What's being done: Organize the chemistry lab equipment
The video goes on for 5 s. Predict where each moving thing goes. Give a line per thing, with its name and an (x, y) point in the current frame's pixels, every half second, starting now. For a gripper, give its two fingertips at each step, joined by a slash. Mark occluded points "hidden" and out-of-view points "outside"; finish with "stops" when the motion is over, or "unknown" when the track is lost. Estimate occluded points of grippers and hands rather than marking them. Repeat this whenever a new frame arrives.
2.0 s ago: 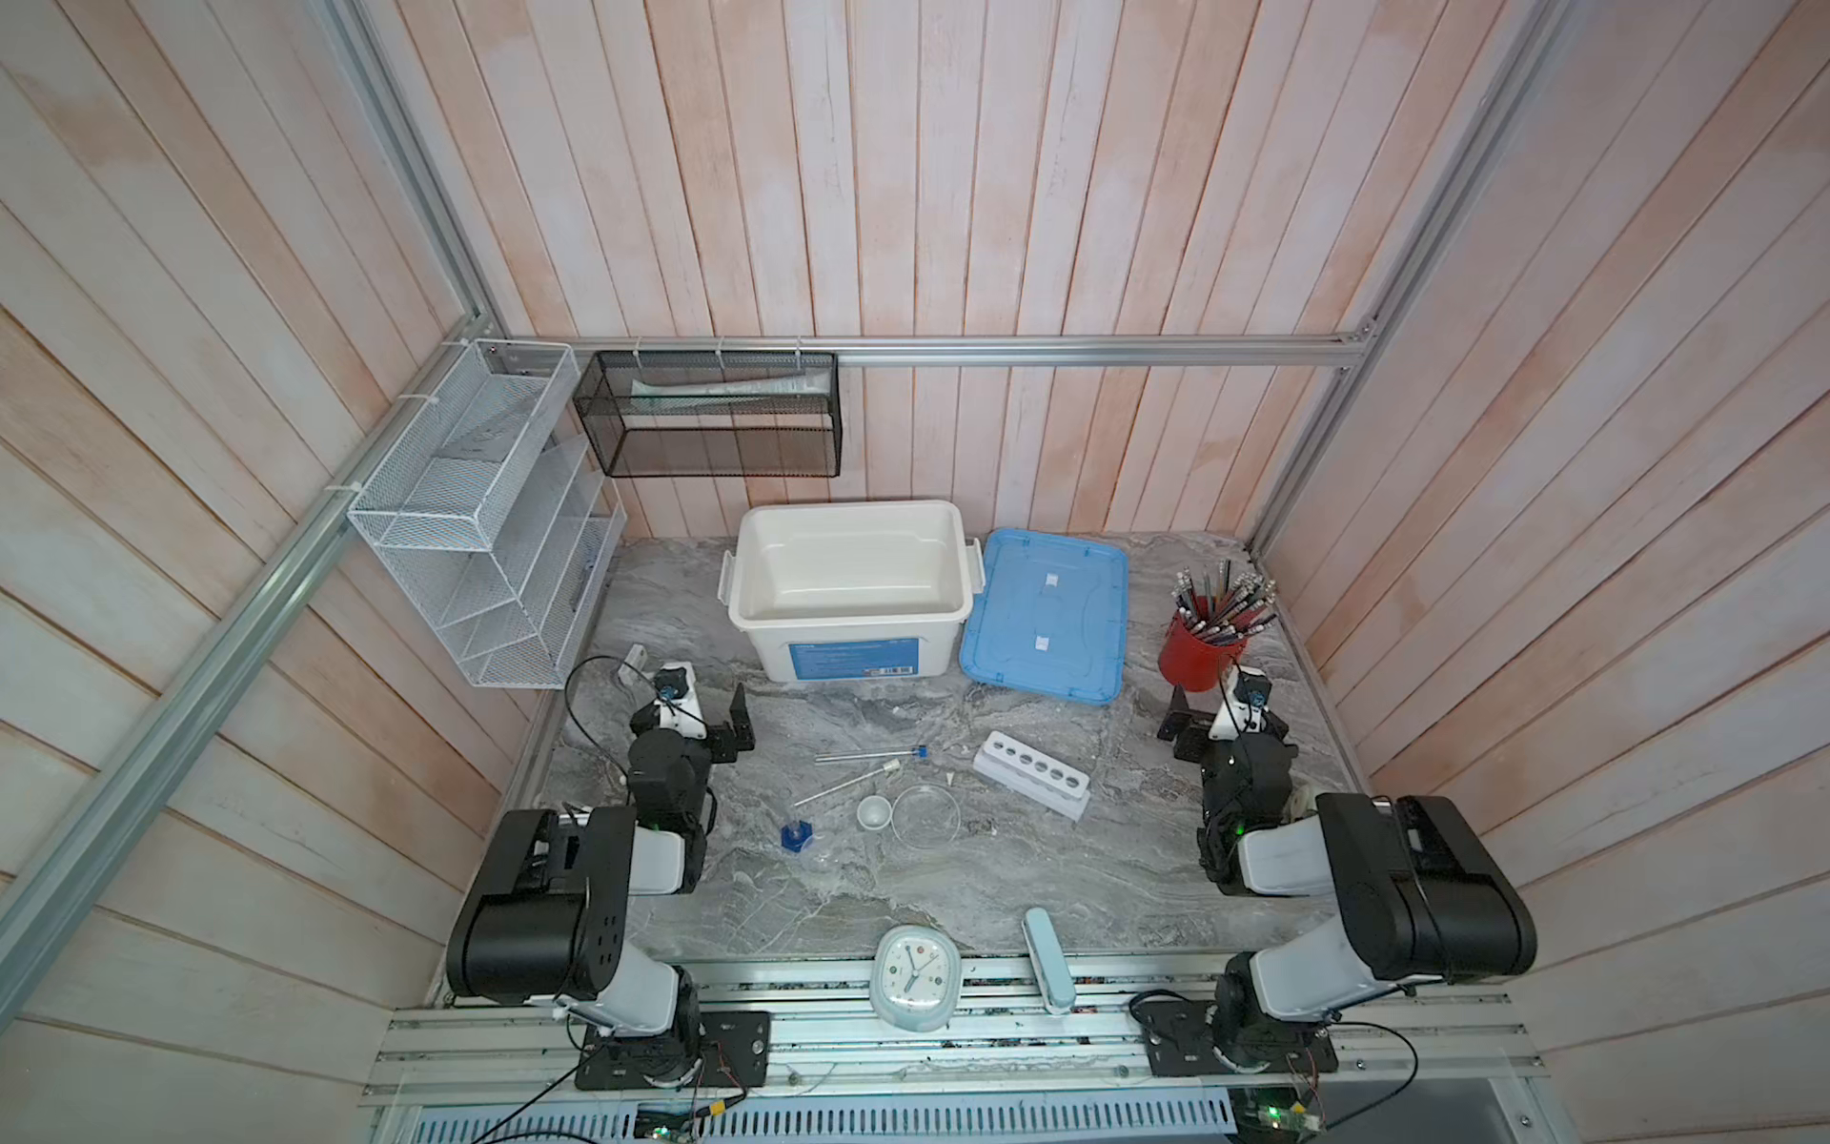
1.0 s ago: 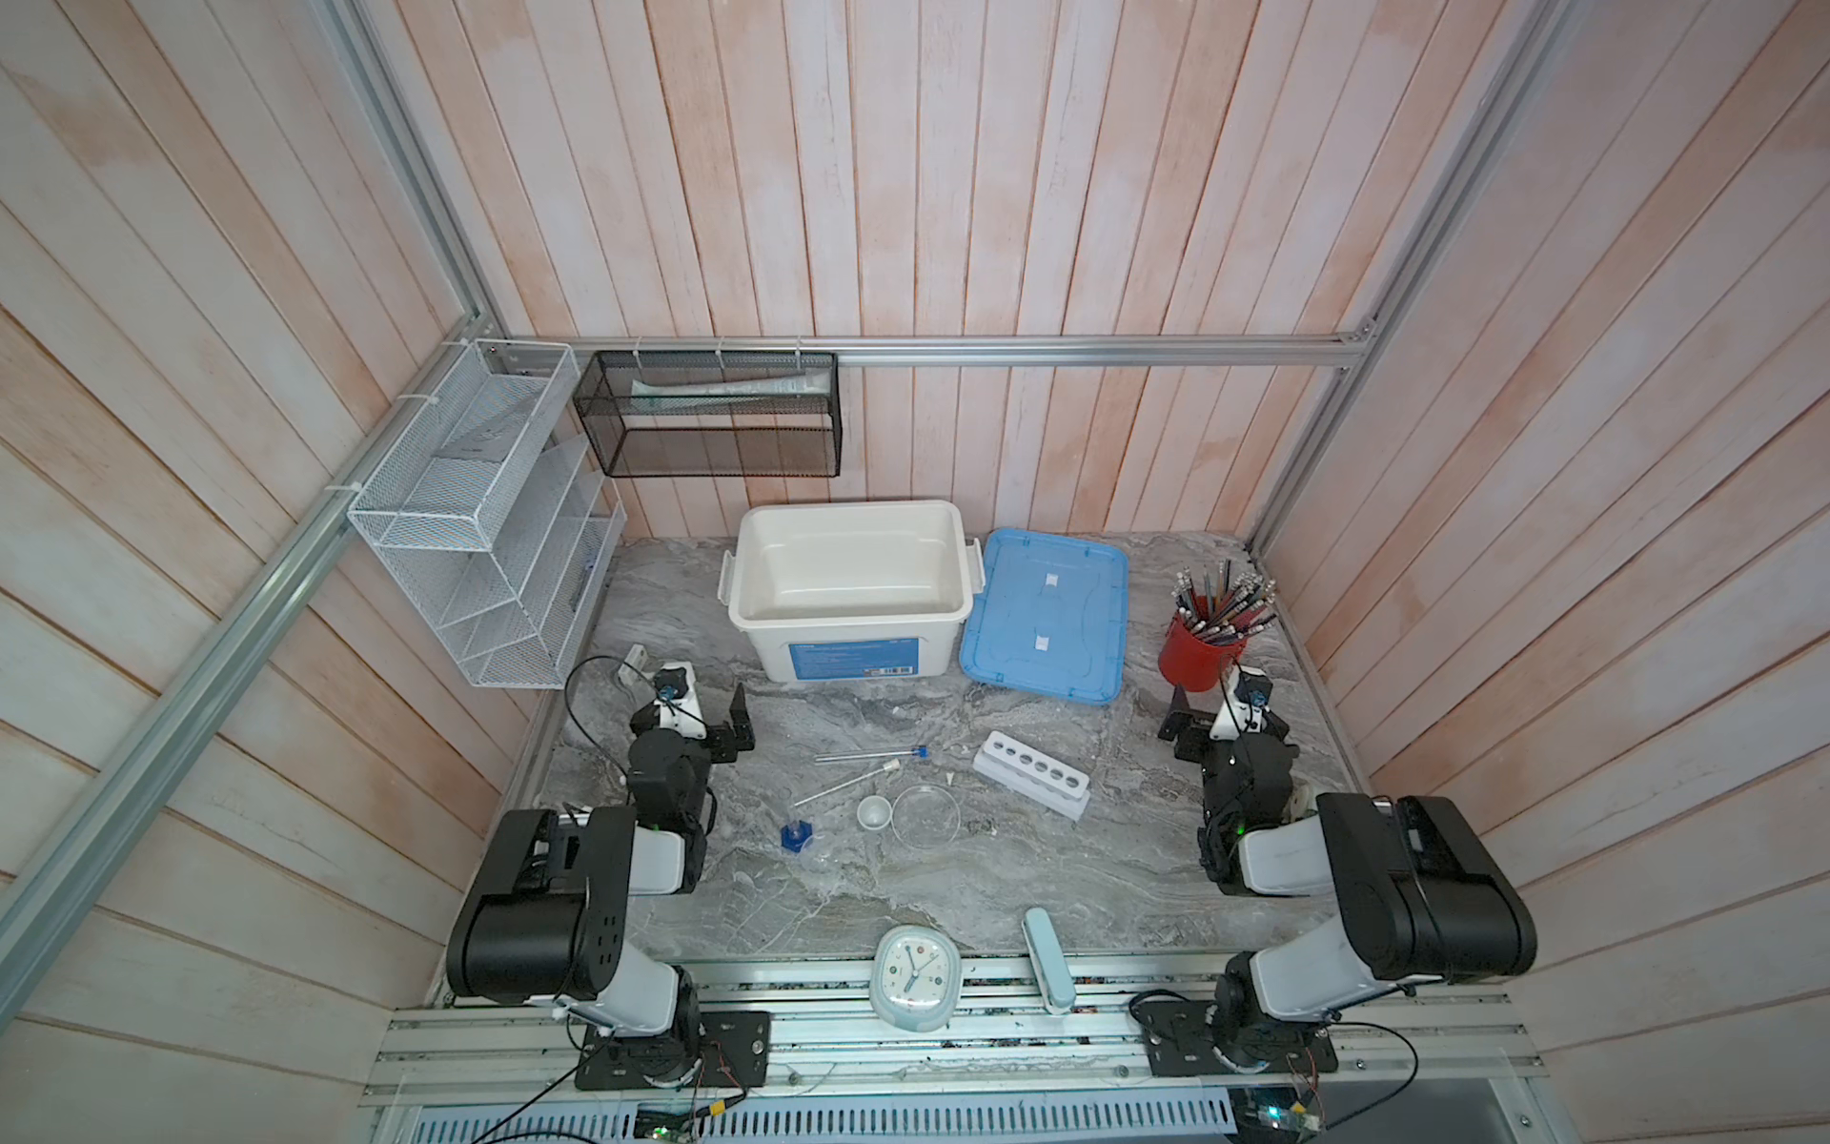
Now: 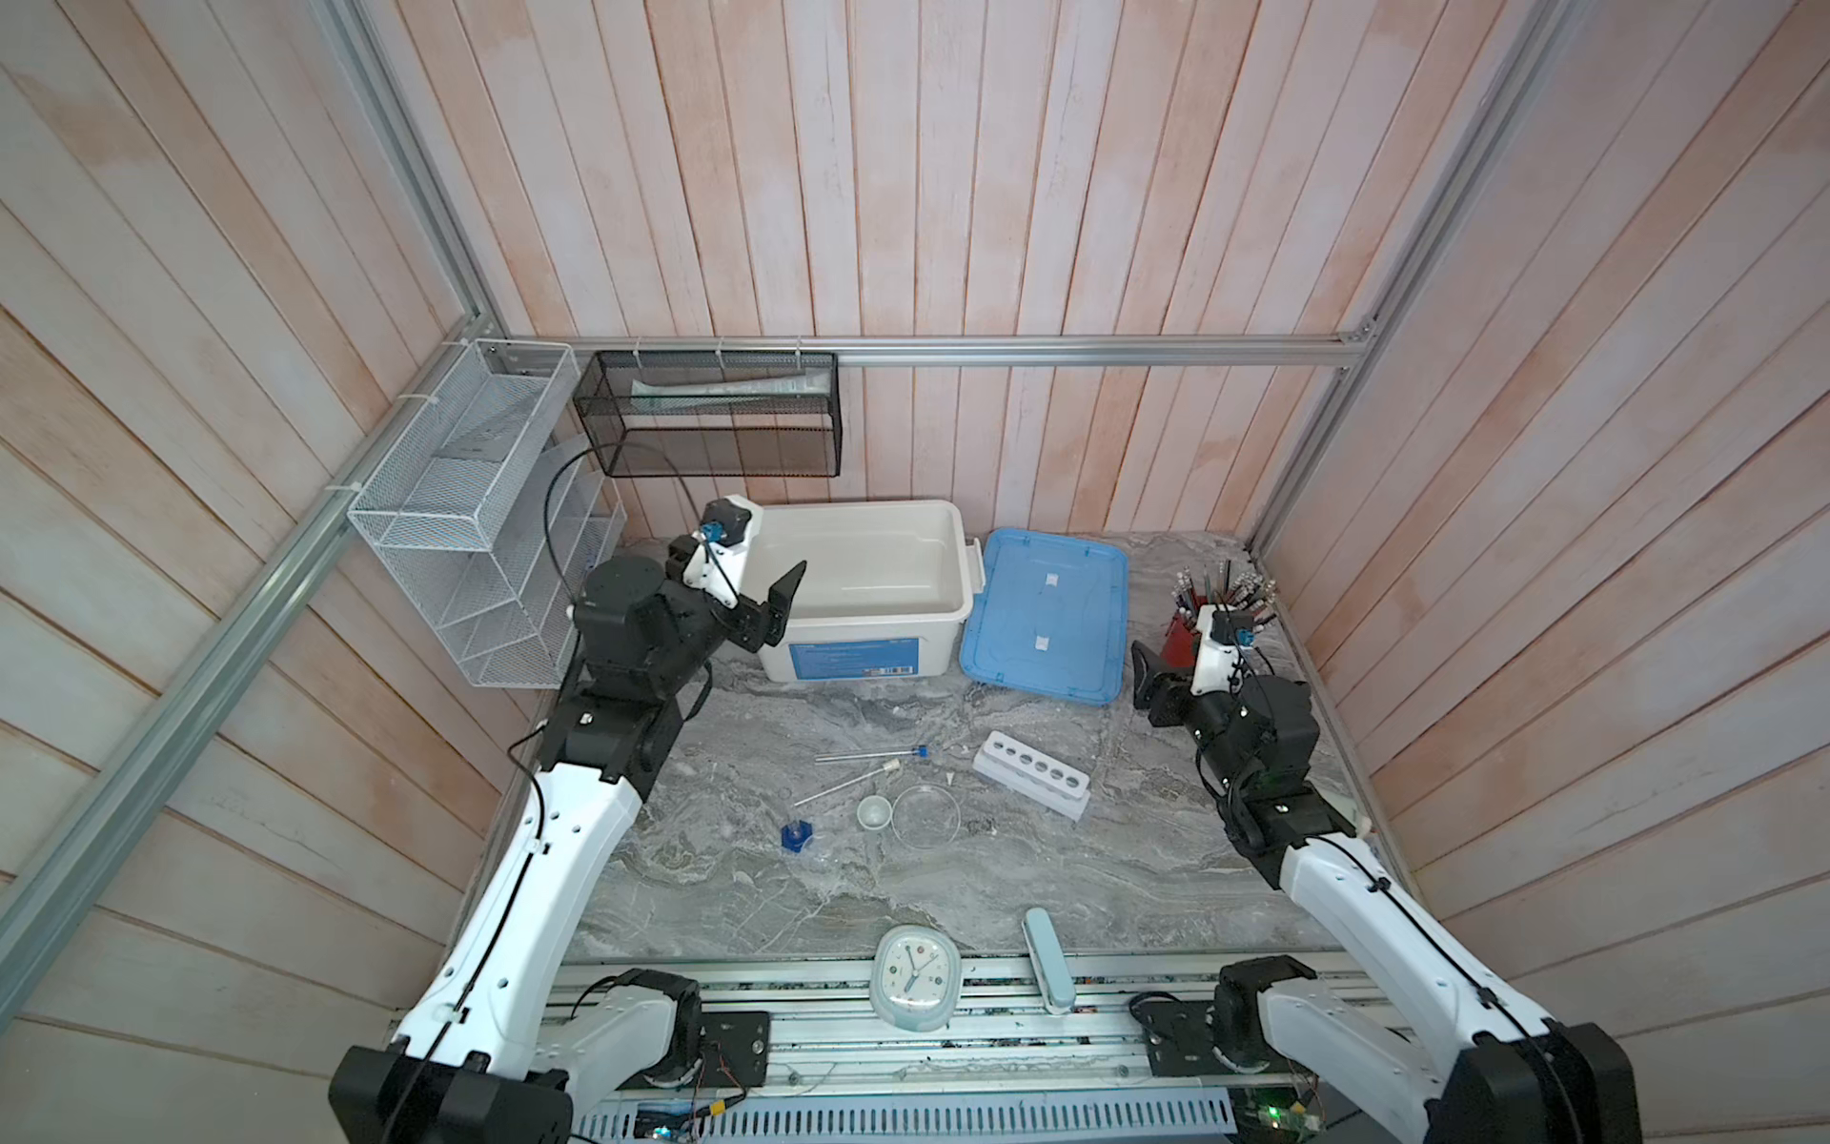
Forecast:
robot's left gripper: (739, 534)/(802, 567) (822, 655)/(850, 704) (839, 698)/(852, 734) (842, 717)/(849, 748) (847, 724)/(852, 750) (851, 734)/(855, 759) (849, 744)/(852, 767) (850, 746)/(853, 767) stops
robot's right gripper: (1138, 644)/(1191, 642) (1144, 651)/(1187, 648) (1140, 661)/(1181, 659) (1130, 671)/(1169, 670) (1128, 670)/(1166, 669) (1125, 674)/(1163, 674) stops

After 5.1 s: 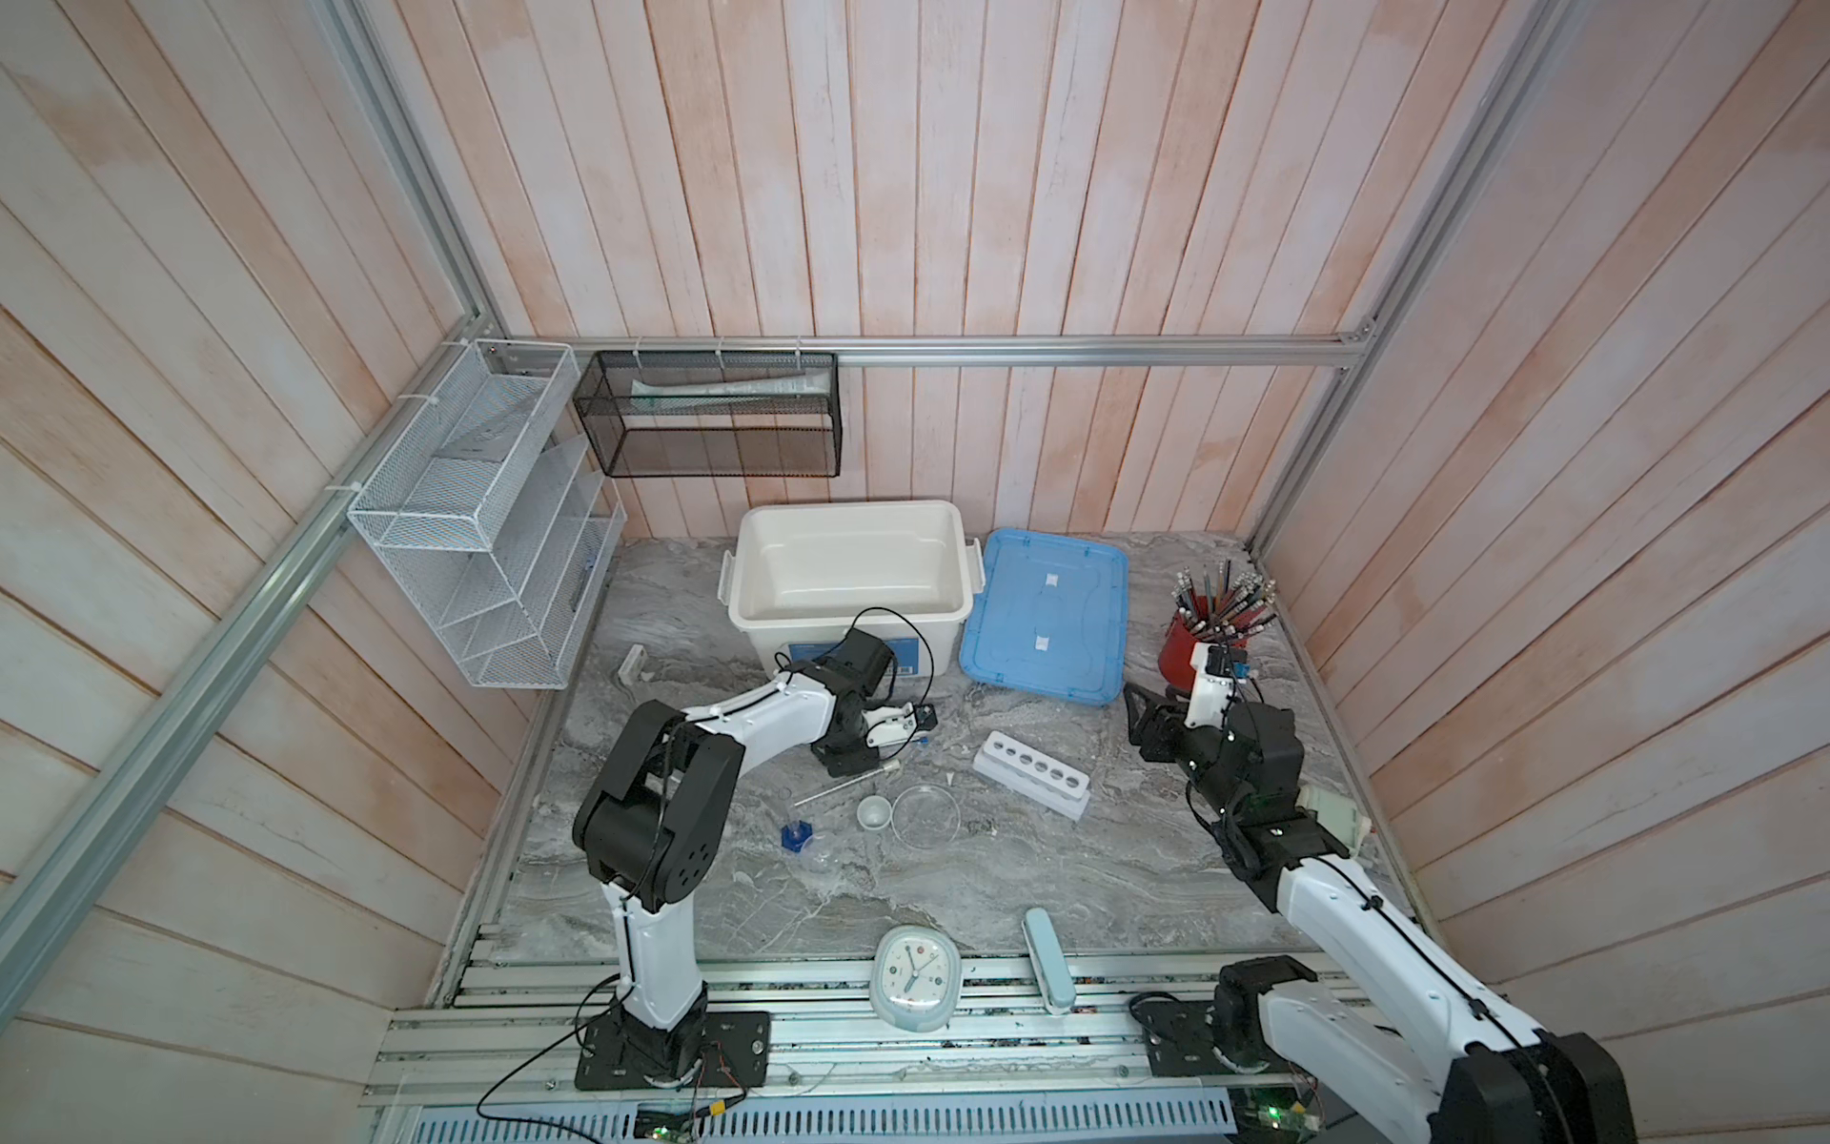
test tube with blue cap: (875, 752) (895, 709) (921, 717) (941, 724) (941, 724) (938, 724) (977, 726) (1016, 728) (1046, 730) stops
robot's left gripper: (860, 746)/(861, 755) (875, 708)/(878, 717) (919, 717)/(924, 727) (934, 733)/(938, 743) (934, 737)/(938, 746) (933, 735)/(937, 745) (916, 705)/(936, 744) (839, 668)/(878, 704) (824, 658)/(873, 695) stops
robot's right gripper: (1129, 685)/(1166, 689) (1130, 685)/(1168, 690) (1073, 667)/(1104, 645) (962, 693)/(990, 666) (948, 689)/(966, 671) (942, 686)/(949, 678) (962, 670)/(970, 664) (1019, 663)/(1030, 660) (1037, 680)/(1049, 677) (1035, 687)/(1046, 685) (1031, 699)/(1041, 696)

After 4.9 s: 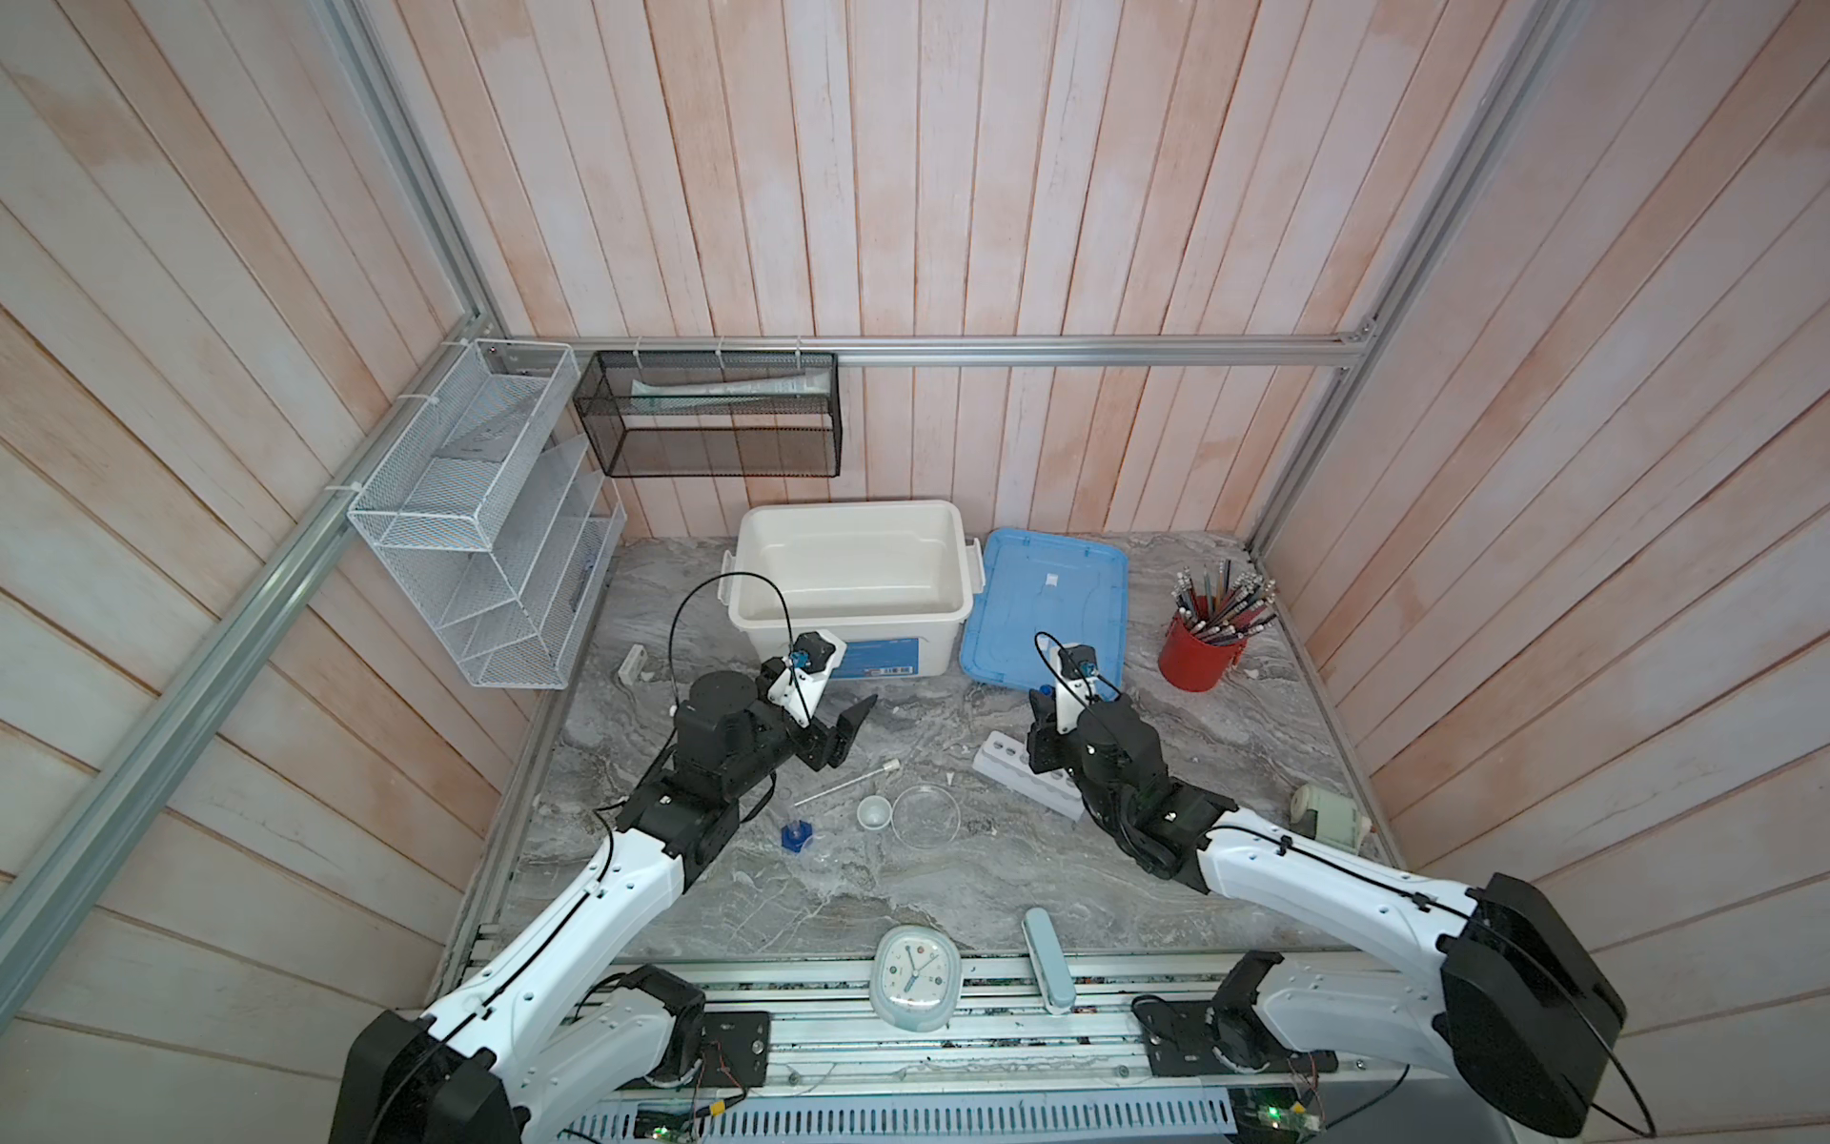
robot's left gripper: (825, 661)/(874, 698) (825, 661)/(874, 699) (826, 662)/(874, 700) (835, 688)/(878, 729) (847, 729)/(878, 766) (850, 725)/(869, 759) (839, 749)/(853, 784) (829, 752)/(841, 782) (838, 767)/(849, 794) stops
robot's right gripper: (1033, 692)/(1043, 690) (1031, 704)/(1041, 702) (1023, 705)/(1047, 700) (1050, 626)/(1092, 617) (1109, 665)/(1149, 660) (1106, 690)/(1144, 686) stops

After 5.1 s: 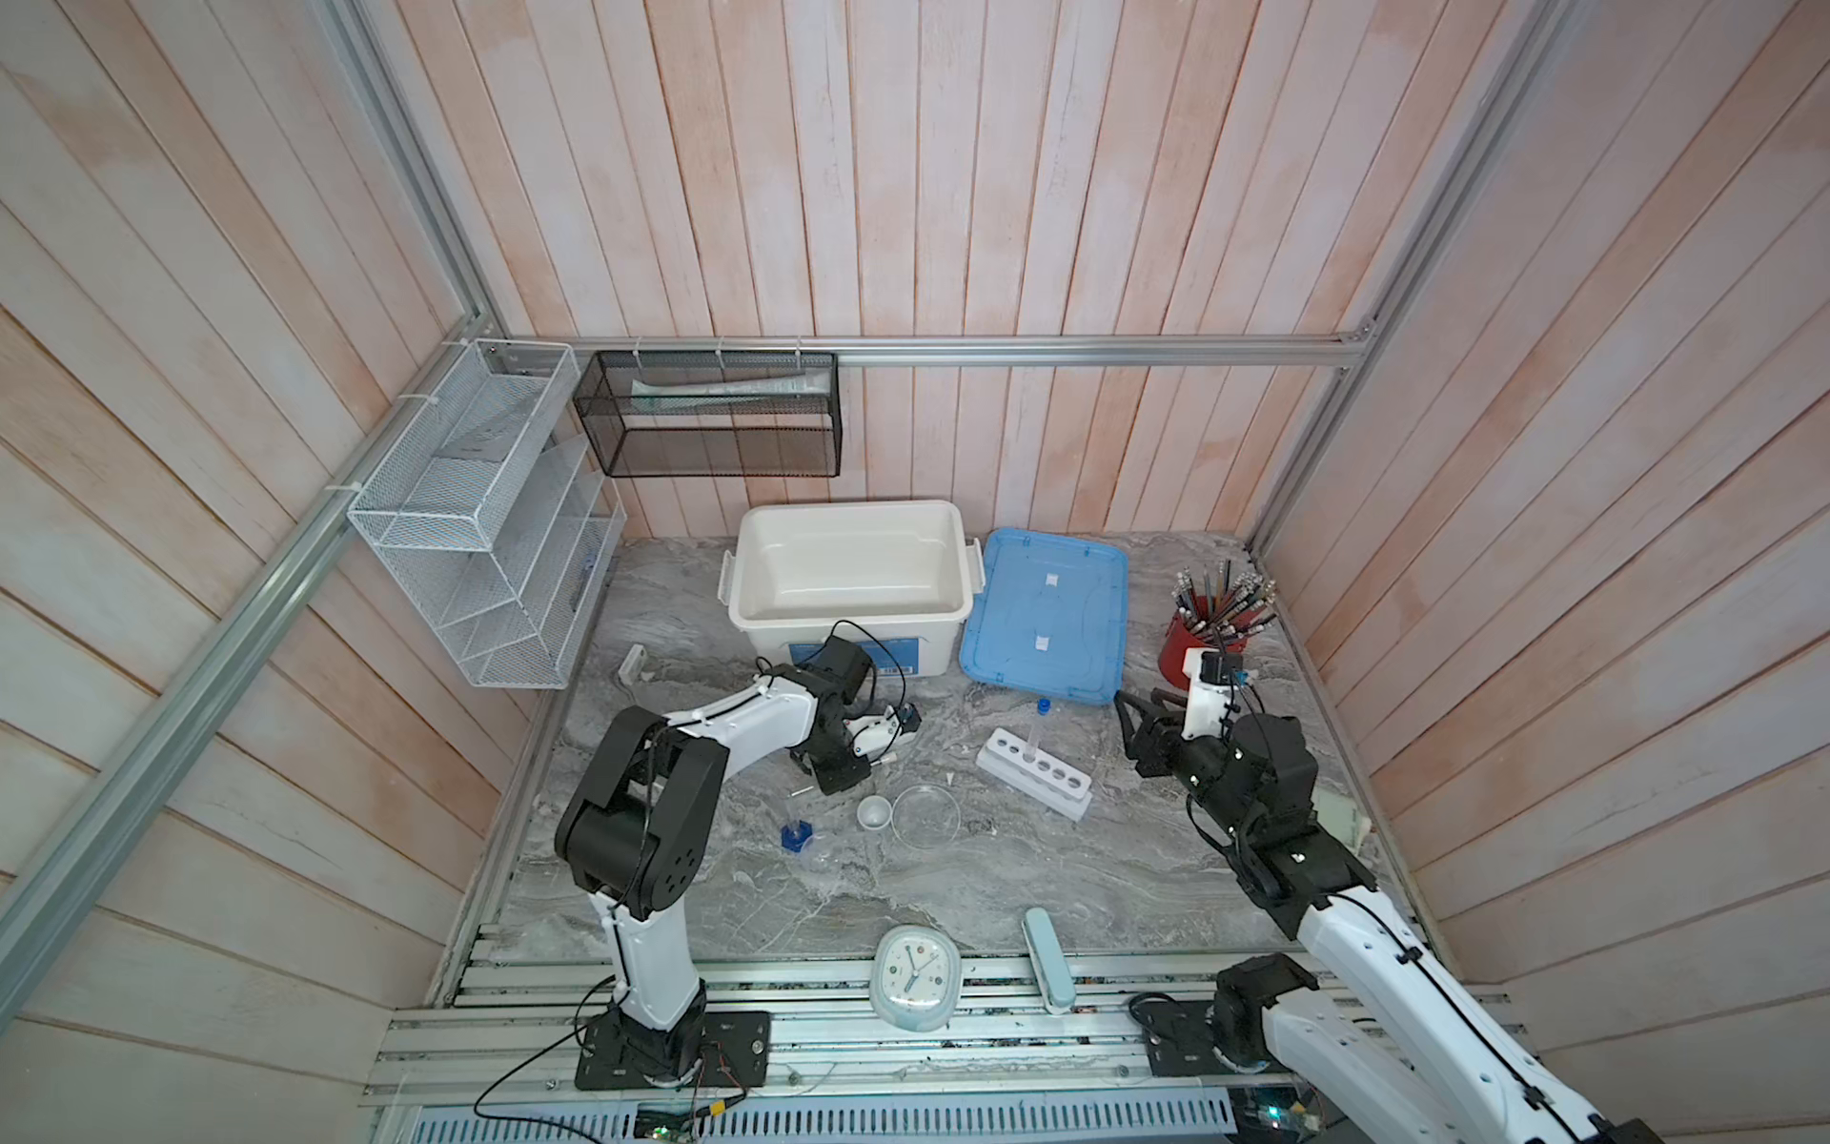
test tube with white cap: (843, 784) (843, 781) (846, 778) (857, 751) (870, 723) (887, 711) (902, 719) stops
robot's left gripper: (851, 769)/(856, 782) (855, 768)/(859, 779) (858, 765)/(862, 774) (878, 709)/(882, 718) (892, 682)/(898, 692) (902, 698)/(907, 707) (914, 708)/(918, 717) (917, 711)/(921, 719) (919, 713)/(922, 722) (918, 712)/(921, 722) (910, 697)/(926, 733)
robot's right gripper: (1119, 694)/(1152, 693) (1120, 693)/(1152, 693) (1120, 695)/(1153, 694) (1127, 687)/(1161, 687) (1120, 656)/(1152, 651) (1002, 683)/(1029, 664) (942, 702)/(960, 684) (921, 698)/(936, 682) stops

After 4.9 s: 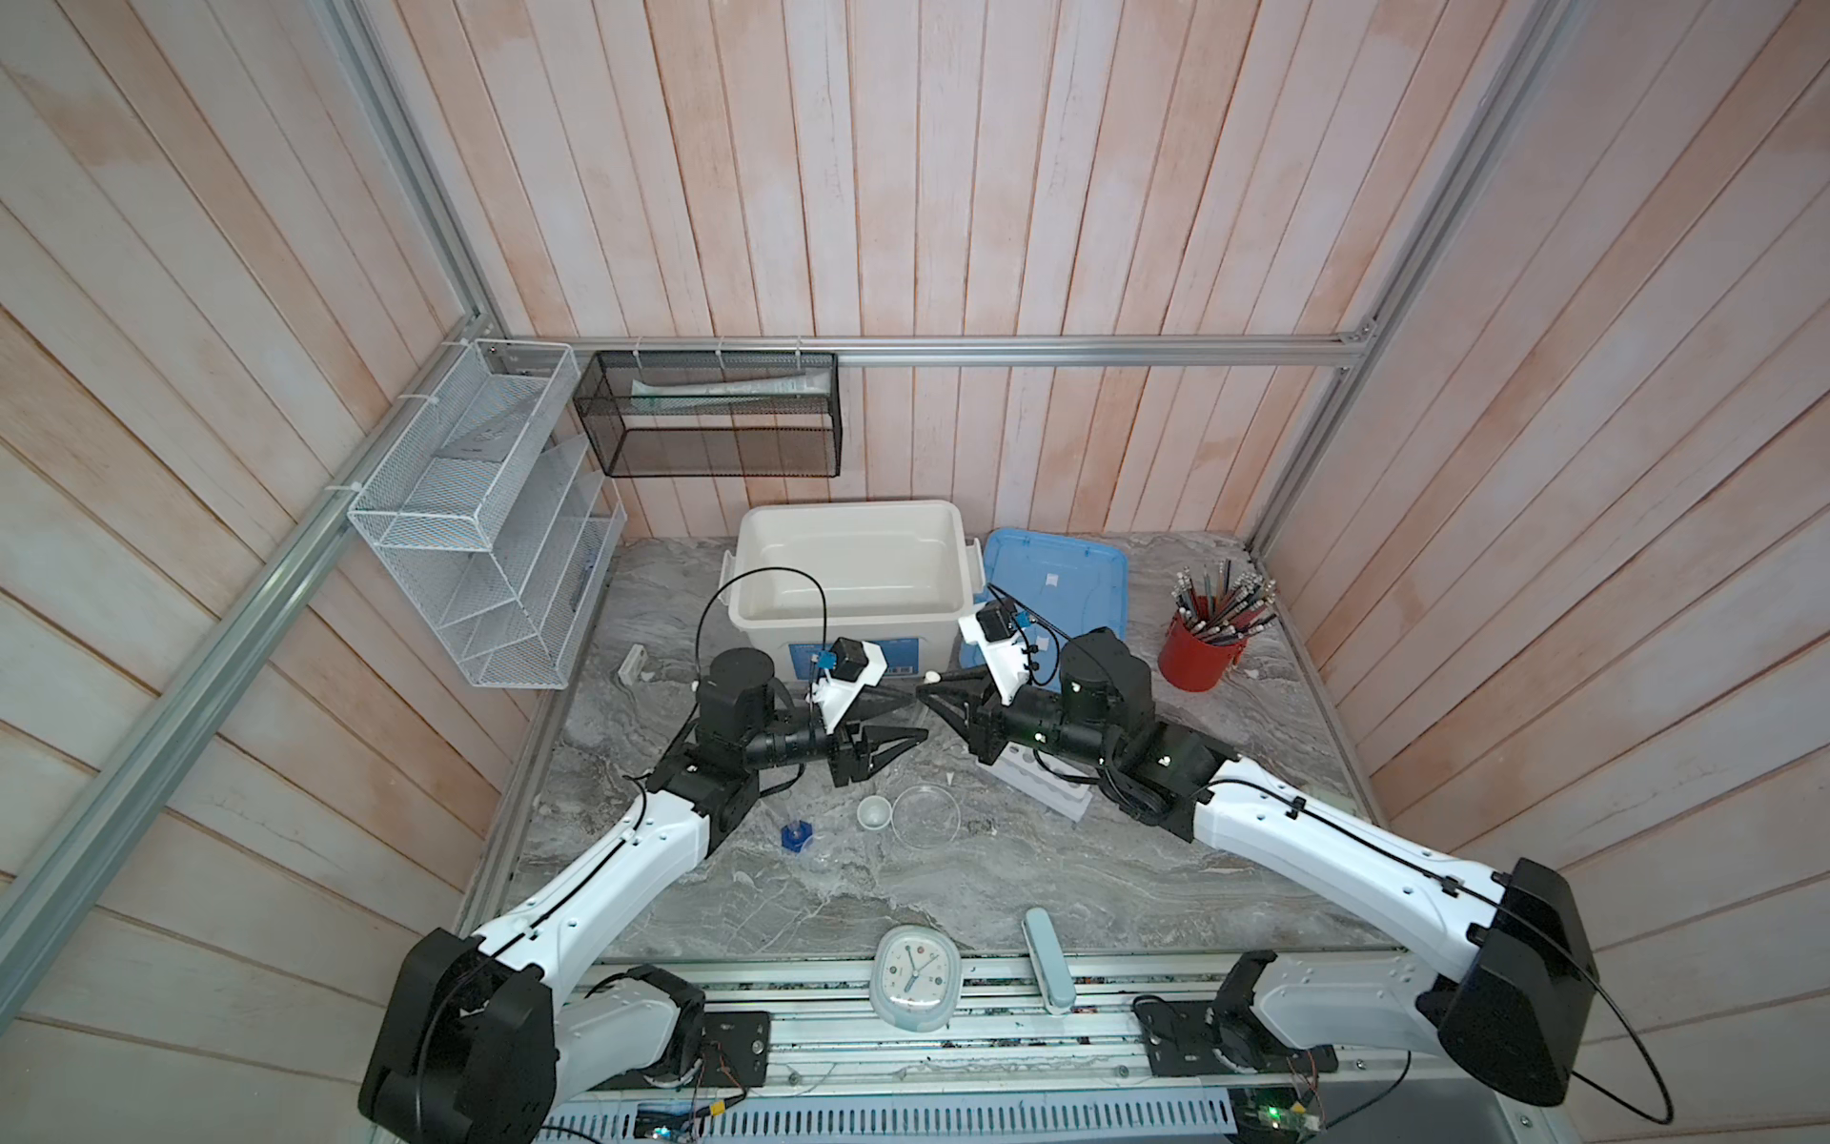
test tube with white cap: (906, 721) (944, 724) (1009, 744) (1065, 747) (1087, 744) (1080, 744) (1074, 744) stops
robot's left gripper: (911, 698)/(926, 734) (900, 683)/(919, 721) (854, 630)/(898, 673) (814, 577)/(882, 617) (811, 590)/(879, 628) (817, 593)/(883, 632) stops
robot's right gripper: (918, 690)/(925, 683) (954, 691)/(962, 684) (1014, 710)/(1024, 705) (1070, 720)/(1081, 717) (1087, 697)/(1098, 696) (1076, 688)/(1087, 687) (1073, 696)/(1085, 695) (1066, 696)/(1077, 695) (1066, 699)/(1077, 698) stops

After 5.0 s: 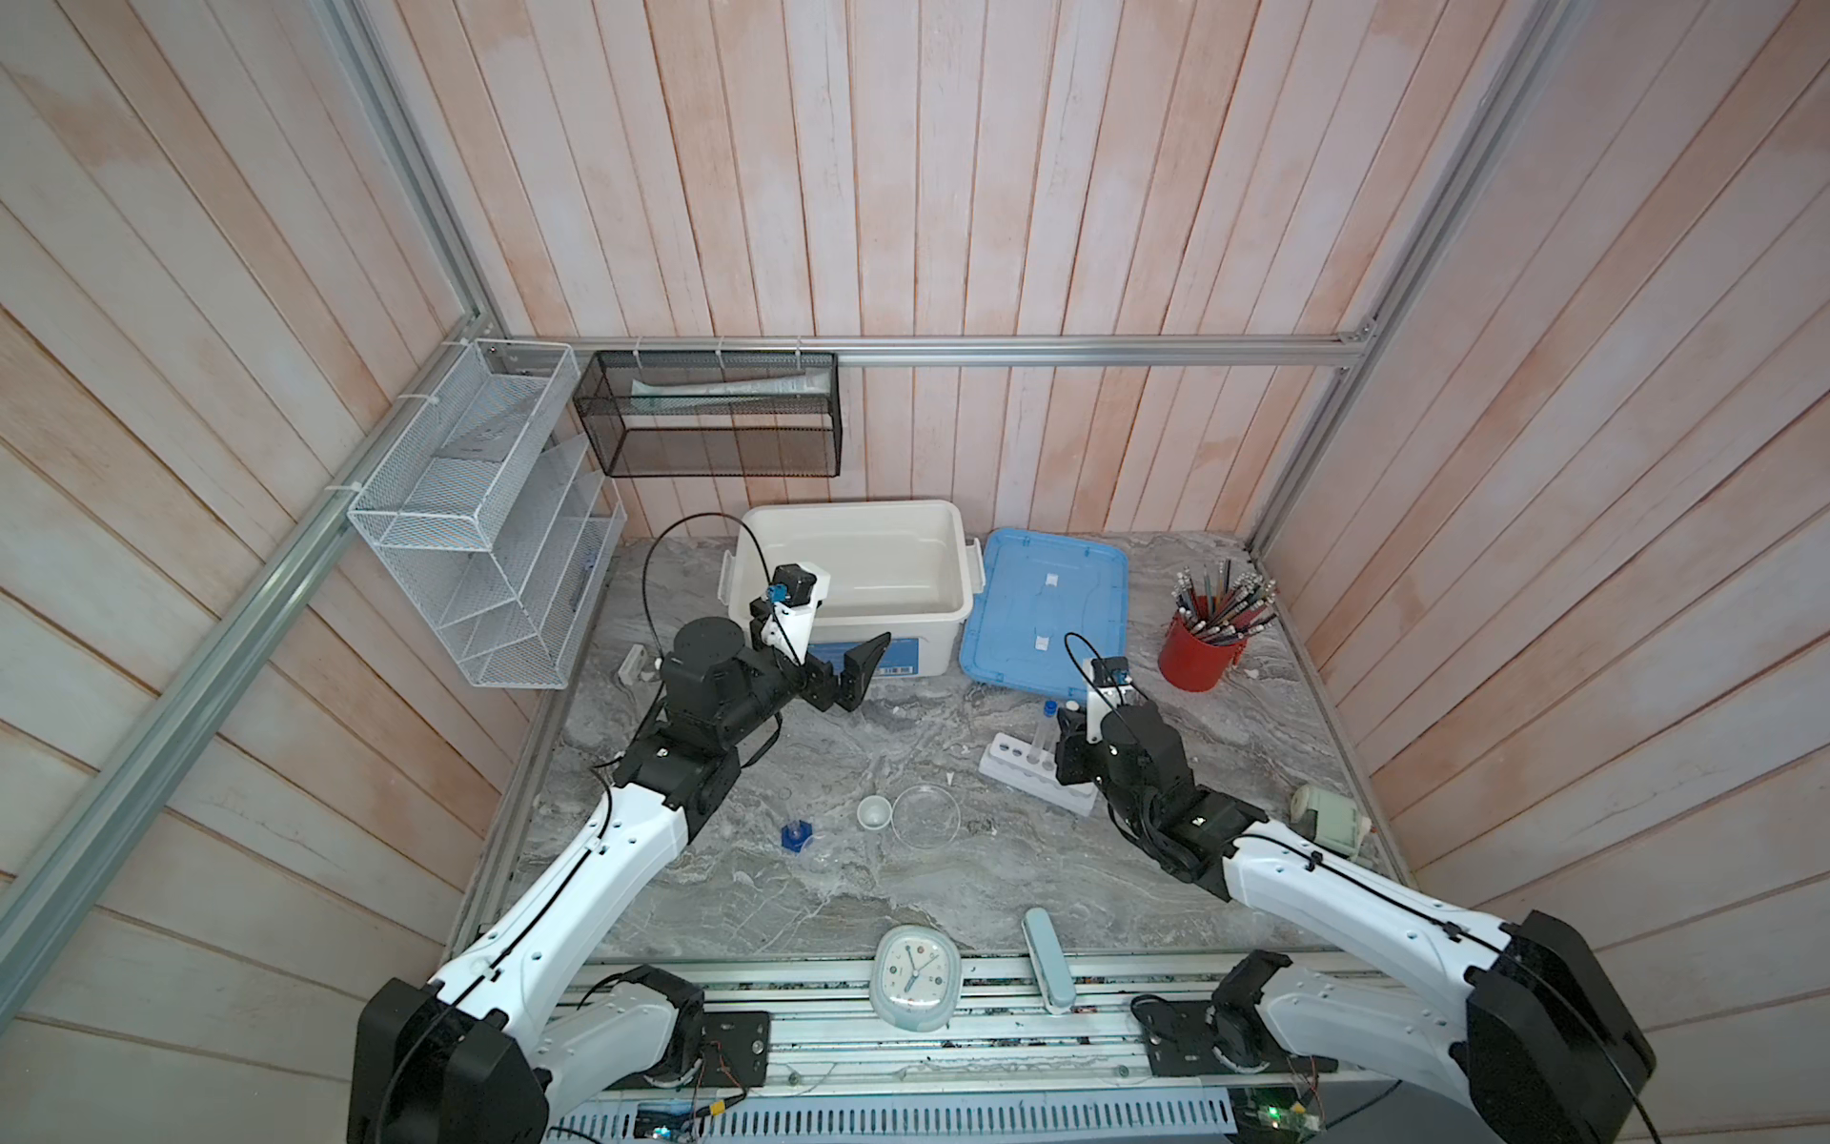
robot's left gripper: (823, 597)/(888, 637) (823, 597)/(888, 637) (823, 597)/(888, 637) (824, 597)/(888, 638) (825, 598)/(889, 639) (825, 598)/(889, 639) (812, 595)/(877, 632) (703, 581)/(768, 574) (682, 601)/(740, 579) (693, 604)/(742, 582) (709, 607)/(754, 586)
robot's right gripper: (1061, 711)/(1072, 710) (1060, 710)/(1071, 709) (1054, 712)/(1065, 710) (1051, 713)/(1062, 712) (1052, 716)/(1063, 714) (1045, 725)/(1074, 720) (1057, 674)/(1089, 669) (994, 585)/(1031, 575) (952, 562)/(984, 557) (945, 557)/(968, 554) (949, 566)/(964, 565)

